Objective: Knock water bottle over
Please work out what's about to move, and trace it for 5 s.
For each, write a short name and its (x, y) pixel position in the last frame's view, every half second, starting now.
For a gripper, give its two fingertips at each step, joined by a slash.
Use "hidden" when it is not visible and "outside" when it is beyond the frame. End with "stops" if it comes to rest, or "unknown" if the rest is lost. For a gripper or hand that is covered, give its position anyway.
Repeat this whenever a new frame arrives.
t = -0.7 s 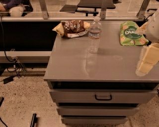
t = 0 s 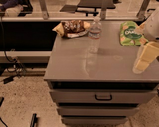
robot gripper: (136, 71)/(134, 31) (131, 60)/(132, 25) (123, 47)/(126, 18) (116, 43)/(119, 17) (109, 40)/(113, 16) (103, 40)/(108, 17) (98, 40)/(102, 18) (92, 36)/(97, 23) (90, 34)/(94, 24) (88, 33)/(92, 24) (88, 33)/(90, 24)

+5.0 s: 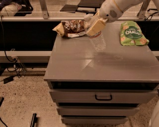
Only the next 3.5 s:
clear plastic water bottle: (95, 33) (105, 40) (114, 46) (119, 52) (119, 54) (114, 48) (113, 44) (113, 42)
robot gripper: (88, 33)/(90, 24) (98, 40)/(99, 30) (105, 47)/(106, 36) (110, 53)/(110, 42) (110, 55)/(110, 44) (111, 59)/(110, 38) (113, 59)/(111, 35) (114, 58)/(113, 34)

